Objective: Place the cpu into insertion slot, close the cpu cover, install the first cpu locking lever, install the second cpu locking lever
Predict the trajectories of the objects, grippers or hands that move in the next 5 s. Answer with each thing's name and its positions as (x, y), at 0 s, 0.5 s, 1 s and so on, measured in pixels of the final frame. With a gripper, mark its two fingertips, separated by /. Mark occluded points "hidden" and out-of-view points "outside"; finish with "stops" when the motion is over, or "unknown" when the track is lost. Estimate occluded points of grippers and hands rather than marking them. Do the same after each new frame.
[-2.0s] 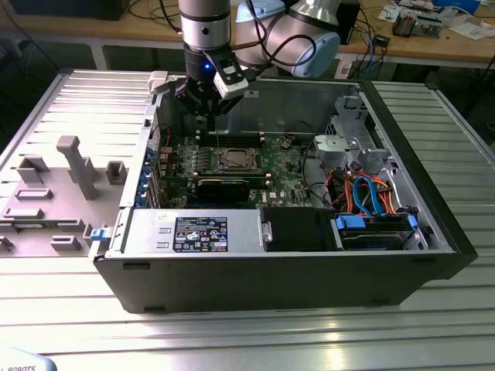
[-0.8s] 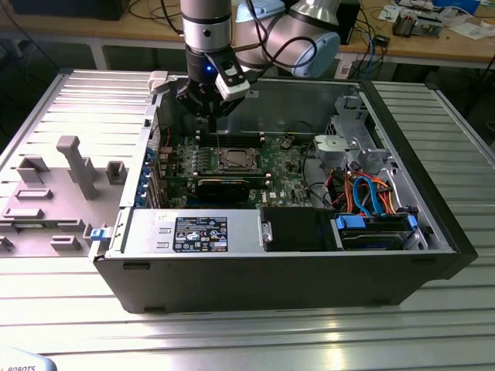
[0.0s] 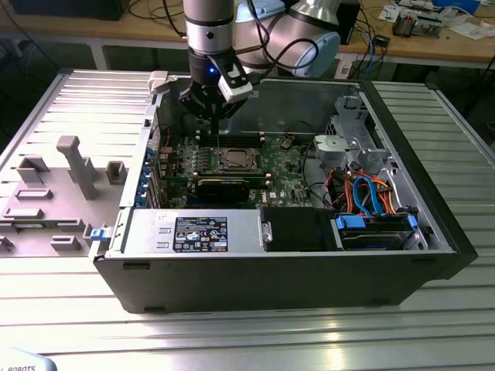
metal CPU locking lever: (218, 139) (222, 139) (225, 140) (229, 140) (232, 141) stops

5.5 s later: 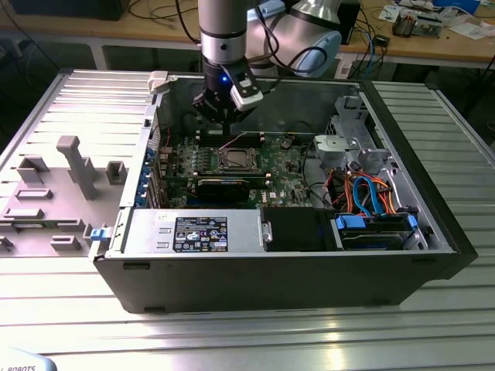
gripper: (225, 135)/(225, 135) (229, 136)/(229, 136) (231, 136)/(231, 136) (234, 137)/(233, 137) (235, 137)/(235, 137) (236, 137)/(236, 137) (238, 139)/(238, 139) (241, 140)/(241, 140) (243, 142)/(242, 142) stops

